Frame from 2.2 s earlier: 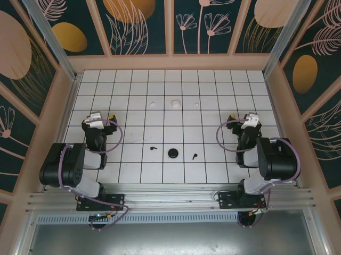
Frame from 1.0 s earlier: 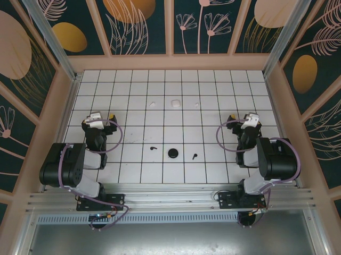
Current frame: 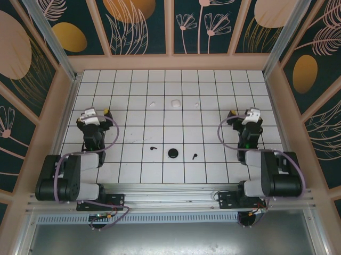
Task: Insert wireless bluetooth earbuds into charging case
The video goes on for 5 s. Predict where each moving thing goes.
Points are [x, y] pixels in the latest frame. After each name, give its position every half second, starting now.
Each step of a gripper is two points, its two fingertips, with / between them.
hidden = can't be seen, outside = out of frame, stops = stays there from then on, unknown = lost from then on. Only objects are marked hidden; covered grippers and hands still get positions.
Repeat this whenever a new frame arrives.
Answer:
round black charging case: [173, 153] [173, 153] hidden hidden hidden hidden [172, 133] stops
robot's left gripper: [85, 116]/[104, 110] [88, 110]/[105, 103] [119, 132]/[128, 128] [127, 139]/[134, 136] [128, 142]/[136, 138] [129, 134]/[136, 131] [141, 121]/[147, 122] [164, 128]/[170, 131] [169, 129]/[170, 129] [169, 128]/[171, 129] [170, 130]/[173, 132]
robot's right gripper: [234, 110]/[253, 113] [210, 107]/[227, 104] [175, 150]/[185, 136] [169, 157]/[177, 144] [169, 157]/[174, 146] [171, 152]/[175, 144] [167, 137]/[172, 128] stops

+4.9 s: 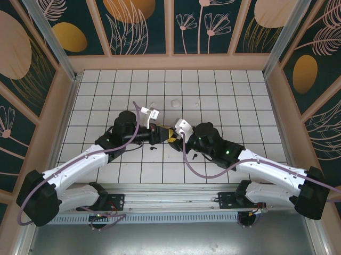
round black charging case: [172, 133] [172, 129] [172, 129] [173, 137] [174, 137] [173, 135] [173, 123] [172, 113] [170, 114] [169, 117] [167, 121]
robot's left gripper: [170, 130]/[173, 131] [170, 127]/[170, 127] [170, 126]/[170, 127] [171, 135]/[171, 136] [173, 135]/[173, 136] [172, 134]/[172, 136] [158, 108]/[166, 121] [166, 111]/[168, 119] [167, 113]/[168, 115] [165, 117]/[165, 119] [164, 122]/[164, 123]
robot's right gripper: [167, 137]/[173, 128] [168, 136]/[176, 123] [182, 136]/[185, 126] [178, 139]/[179, 132] [176, 141]/[176, 136] [175, 140]/[175, 137] [178, 121]/[178, 119] [174, 116]/[174, 114] [173, 117]/[174, 115] [170, 121]/[171, 116] [168, 117]/[169, 112]

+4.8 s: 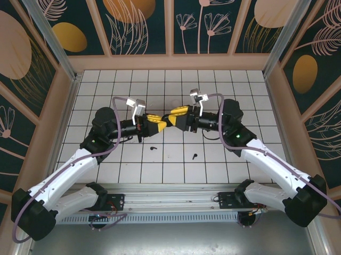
round black charging case: [167, 120] [167, 122] [159, 124] [149, 127] [131, 129] [126, 128] [122, 128] [122, 128] [126, 130] [132, 130] [138, 130]
robot's left gripper: [164, 120]/[164, 122] [163, 123]/[163, 124] [159, 123]/[160, 124] [145, 130]/[146, 130] [125, 133]/[126, 134] [118, 133]/[119, 133] [118, 132]/[119, 133] [118, 133]/[119, 133] [123, 133]/[124, 134] [127, 133]/[129, 133] [135, 133]/[136, 134]
robot's right gripper: [169, 117]/[171, 112] [169, 114]/[171, 110] [176, 108]/[180, 105] [166, 115]/[172, 113] [148, 139]/[152, 134] [147, 149]/[150, 143] [148, 151]/[151, 145] [150, 150]/[151, 146] [154, 146]/[155, 145] [161, 138]/[162, 137] [165, 126]/[167, 125]

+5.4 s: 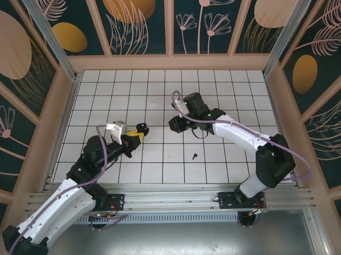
round black charging case: [142, 130] [149, 129] [155, 128] [159, 126] [161, 125] [161, 125] [160, 124] [159, 125] [158, 127] [156, 128] [153, 127]
black earbud: hidden [170, 121] [171, 116] [168, 116] [162, 119] [159, 120] [157, 120] [156, 121] stops
robot's left gripper: [139, 132]/[140, 133] [146, 132]/[147, 132] [153, 130]/[154, 131] [157, 127]/[157, 127] [159, 127]/[160, 127] [159, 127]/[160, 128] [161, 127]/[161, 128] [160, 129]/[161, 130] [156, 131]/[156, 132] stops
robot's right gripper: [168, 124]/[169, 123] [170, 121]/[171, 120] [170, 117]/[172, 117] [169, 116]/[170, 115] [160, 121]/[162, 120] [158, 122]/[159, 120] [156, 121]/[157, 119] [156, 121]/[157, 119] [156, 122]/[158, 120] [154, 125]/[155, 123] [154, 125]/[155, 124]

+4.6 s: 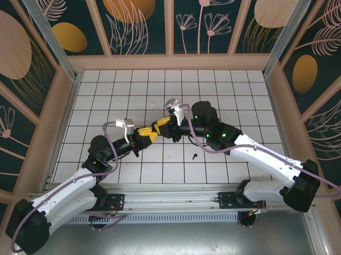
round black charging case: [156, 129] [152, 127] [144, 126] [134, 128] [135, 130] [136, 131] [137, 132] [137, 132] [136, 131] [136, 132] [139, 133]
black earbud: [155, 124] [156, 122] [160, 117] hidden hidden hidden [173, 142] stops
robot's left gripper: [155, 130]/[155, 131] [154, 130]/[155, 131] [142, 129]/[143, 130] [132, 133]/[133, 133] [133, 134]/[134, 134] [133, 134]/[134, 134] [135, 135]/[136, 135] stops
robot's right gripper: [154, 126]/[155, 124] [154, 126]/[155, 124] [160, 118]/[161, 117] [170, 133]/[172, 133] [171, 140]/[173, 140] [171, 135]/[177, 136] [166, 131]/[173, 131] [167, 137]/[174, 136] [167, 139]/[173, 138] stops

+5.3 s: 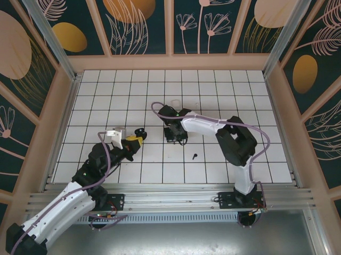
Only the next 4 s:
round black charging case: [141, 134] [145, 134] [150, 132] [154, 132] [155, 133] [155, 133] [152, 135] stops
robot's left gripper: [138, 137]/[139, 138] [143, 137]/[144, 137] [147, 134]/[148, 134] [153, 134]/[154, 135] [156, 133]/[156, 134] [152, 136]/[152, 137] [151, 136]/[152, 137] [151, 138]/[151, 139] [149, 138]/[150, 139]
robot's right gripper: [170, 138]/[172, 138] [172, 126]/[173, 126] [171, 117]/[172, 117] [166, 115]/[167, 115] [159, 121]/[160, 120] [153, 129]/[154, 128] [149, 131]/[149, 130] stops

